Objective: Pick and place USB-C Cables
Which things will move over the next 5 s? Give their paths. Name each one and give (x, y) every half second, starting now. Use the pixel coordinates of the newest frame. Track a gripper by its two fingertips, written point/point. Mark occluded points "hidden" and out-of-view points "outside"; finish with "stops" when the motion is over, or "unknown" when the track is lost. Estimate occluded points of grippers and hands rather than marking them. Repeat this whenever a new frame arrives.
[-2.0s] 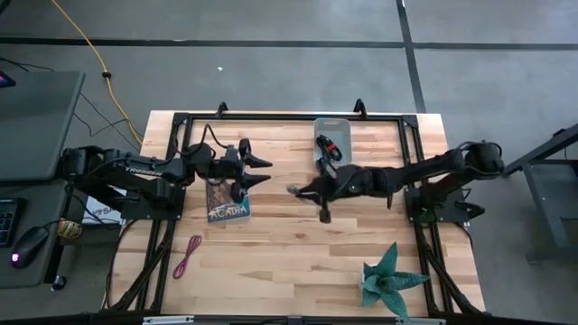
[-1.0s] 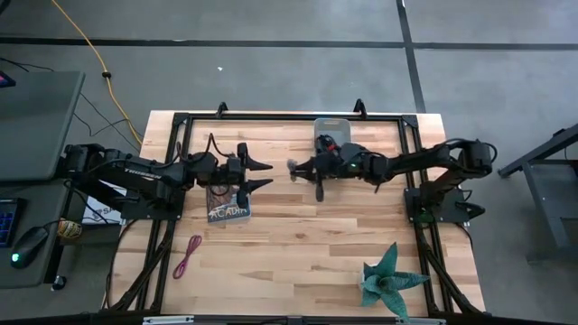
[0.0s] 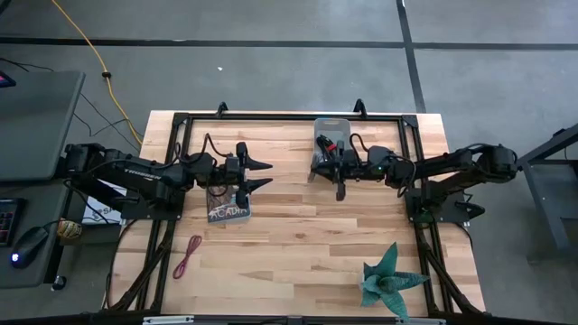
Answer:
gray coiled cable: (312, 172) (321, 164) (329, 156) (336, 150) (342, 153) stops
robot's right gripper: (311, 168)/(311, 168) (311, 157)/(311, 157) (323, 130)/(323, 130) (328, 139)/(329, 139) (333, 144)/(334, 143) (334, 144)/(334, 144) (341, 150)/(341, 149) (342, 152)/(343, 151) (339, 150)/(341, 149) (338, 151)/(340, 150) (336, 151)/(344, 147)

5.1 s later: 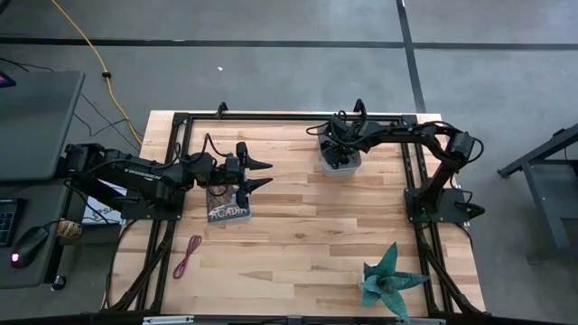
robot's left gripper: (273, 167)/(273, 178) (273, 167)/(273, 178) (273, 168)/(273, 179) (272, 167)/(273, 178) (272, 167)/(273, 178) (272, 167)/(273, 178) (275, 185)/(275, 194) (217, 212)/(222, 220) (188, 237)/(194, 244) (185, 250)/(192, 257) (187, 253)/(194, 260)
robot's right gripper: (336, 152)/(345, 146) (334, 151)/(343, 145) (317, 153)/(324, 144) (318, 182)/(317, 168) stops

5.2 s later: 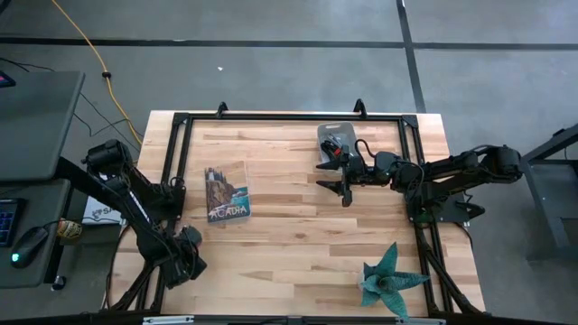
pink coiled cable: hidden (191, 255) (203, 247) (262, 217) (290, 191) (280, 180) (284, 184) (289, 190) (295, 193) (296, 193) (302, 189)
robot's left gripper: (188, 252)/(194, 259) (191, 252)/(192, 253) (202, 248)/(202, 249) (265, 226)/(265, 226) (291, 191)/(291, 191) (282, 182)/(282, 182) (288, 188)/(288, 188) (292, 192)/(292, 192) (299, 195)/(299, 195) stops
robot's right gripper: (316, 182)/(316, 168) (316, 182)/(316, 168) (316, 182)/(316, 168) (316, 182)/(316, 168) (316, 183)/(315, 169) (316, 182)/(316, 169) (297, 186)/(296, 172) (290, 191)/(289, 177) (290, 197)/(288, 182) (290, 194)/(289, 186) (290, 191)/(289, 190)

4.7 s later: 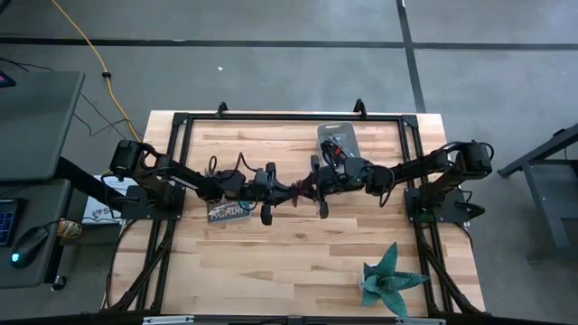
pink coiled cable: (296, 193) (306, 186) (316, 178) (326, 171) (330, 164) (334, 157) (336, 156) stops
robot's left gripper: (299, 194)/(299, 195) (298, 192)/(298, 197) (278, 176)/(279, 186) (252, 168)/(252, 177) stops
robot's right gripper: (290, 191)/(289, 189) (292, 189)/(292, 189) (310, 175)/(310, 175) (321, 167)/(321, 167) (321, 164)/(322, 164) (328, 131)/(329, 131) (326, 147)/(326, 147) (330, 153)/(330, 152) (329, 152)/(329, 152) (327, 152)/(334, 148) (326, 148)/(333, 141)

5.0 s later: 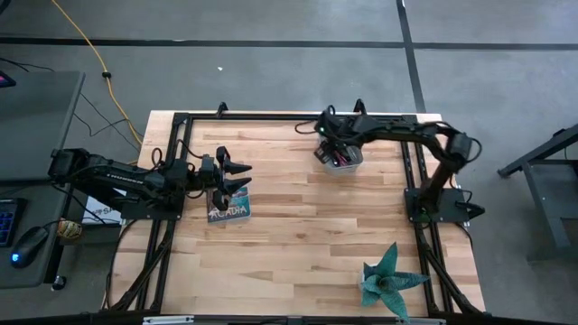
robot's left gripper: (252, 169)/(252, 178) (252, 169)/(252, 178) (252, 170)/(252, 181) (252, 170)/(252, 181) (239, 167)/(239, 173) (229, 180)/(229, 180) stops
robot's right gripper: (326, 148)/(333, 141) (312, 169)/(315, 160) (312, 180)/(312, 168) (311, 182)/(311, 171) (311, 184)/(311, 172) (311, 184)/(311, 172) (311, 185)/(311, 174) (311, 185)/(312, 174) (331, 178)/(331, 177) (350, 185)/(350, 185) (363, 181)/(363, 181)

